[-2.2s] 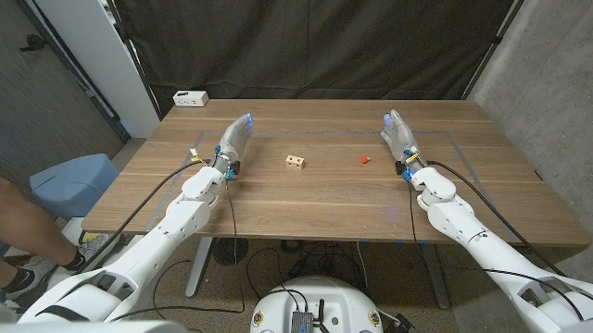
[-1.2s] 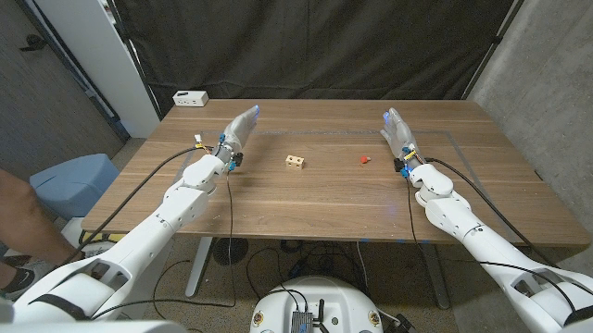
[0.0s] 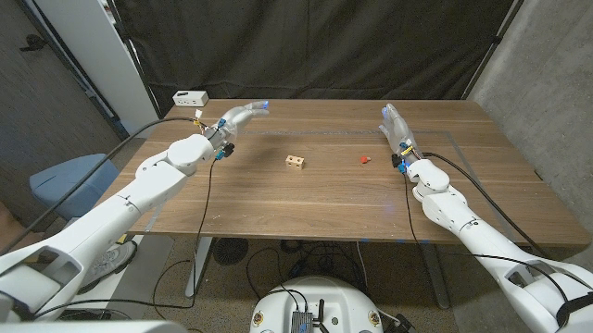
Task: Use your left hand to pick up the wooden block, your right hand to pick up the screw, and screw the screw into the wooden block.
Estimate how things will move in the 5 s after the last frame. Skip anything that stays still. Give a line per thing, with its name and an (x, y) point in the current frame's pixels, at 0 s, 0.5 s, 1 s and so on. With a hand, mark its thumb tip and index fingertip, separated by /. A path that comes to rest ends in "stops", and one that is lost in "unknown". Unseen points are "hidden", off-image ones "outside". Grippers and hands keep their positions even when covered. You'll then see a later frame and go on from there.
left robot hand: (268, 113)/(267, 103) (276, 116)/(276, 102) (281, 122)/(283, 107) (283, 131)/(289, 114) (285, 140)/(296, 120) (287, 143)/(298, 124) (288, 147)/(300, 129) (290, 151)/(302, 134) (291, 156)/(303, 138) (292, 160)/(304, 143) (292, 162)/(302, 145)

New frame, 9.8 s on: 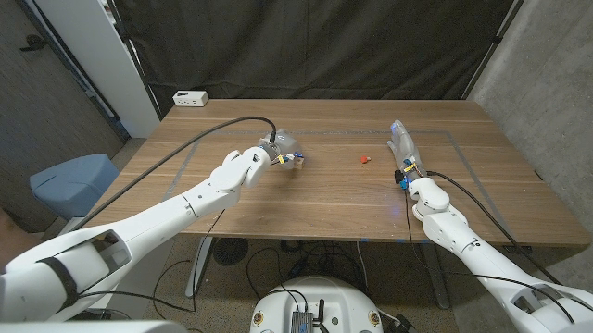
wooden block with holes: (295, 163) (295, 163) (295, 163) (295, 163) (295, 162) (296, 162) (298, 160) (301, 154) (304, 147) (307, 140) (311, 133)
left robot hand: (290, 168)/(300, 155) (291, 168)/(300, 157) (292, 168)/(300, 158) (293, 168)/(300, 158) (293, 168)/(299, 158) (293, 167)/(299, 156) (293, 166)/(300, 154) (296, 161)/(302, 148) (299, 155)/(305, 142) (302, 148)/(307, 136) (307, 141)/(310, 129)
right robot hand: (387, 142)/(397, 120) (387, 143)/(397, 121) (387, 144)/(397, 122) (387, 144)/(397, 122) (387, 144)/(397, 122) (387, 144)/(397, 123) (387, 142)/(396, 121) (387, 139)/(395, 117) (388, 136)/(393, 115) (387, 133)/(390, 113) (387, 130)/(387, 111)

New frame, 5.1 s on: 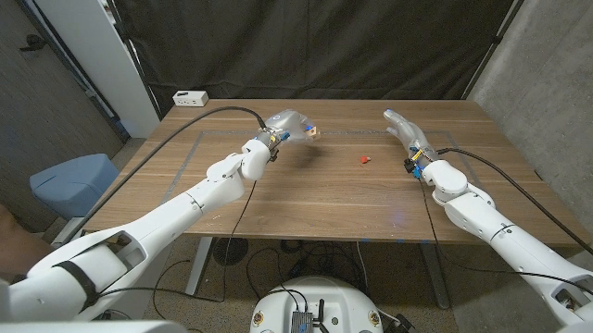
wooden block with holes: (311, 132) (315, 124) (319, 117) (322, 113) (323, 112) (322, 113) (320, 115) (318, 118) stops
left robot hand: (308, 140)/(310, 128) (313, 131)/(315, 119) (318, 124)/(319, 112) (322, 120)/(321, 108) (323, 118)/(321, 106) (320, 117)/(320, 107) (318, 118)/(318, 109) (316, 119)/(316, 112) stops
right robot hand: (387, 130)/(386, 111) (388, 128)/(385, 110) (382, 123)/(383, 112) (378, 125)/(382, 115) (376, 131)/(381, 118) (374, 136)/(377, 121) (372, 142)/(373, 124) (372, 146)/(369, 128) (371, 152)/(365, 130) (370, 153)/(362, 132) (370, 155)/(361, 135)

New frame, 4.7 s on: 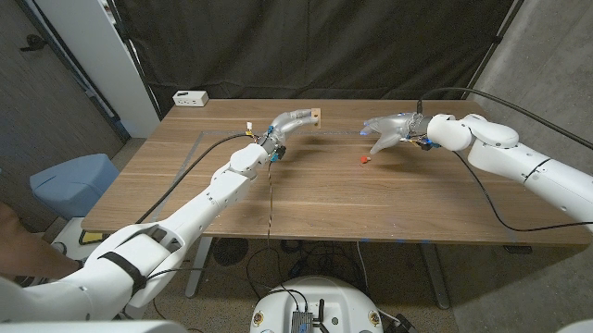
right robot hand: (370, 154)/(361, 133) (371, 155)/(360, 137) (370, 158)/(360, 141) (369, 160)/(359, 144) (368, 162)/(358, 146) (367, 163)/(358, 147) (367, 164)/(359, 149) (368, 165)/(359, 151) stops

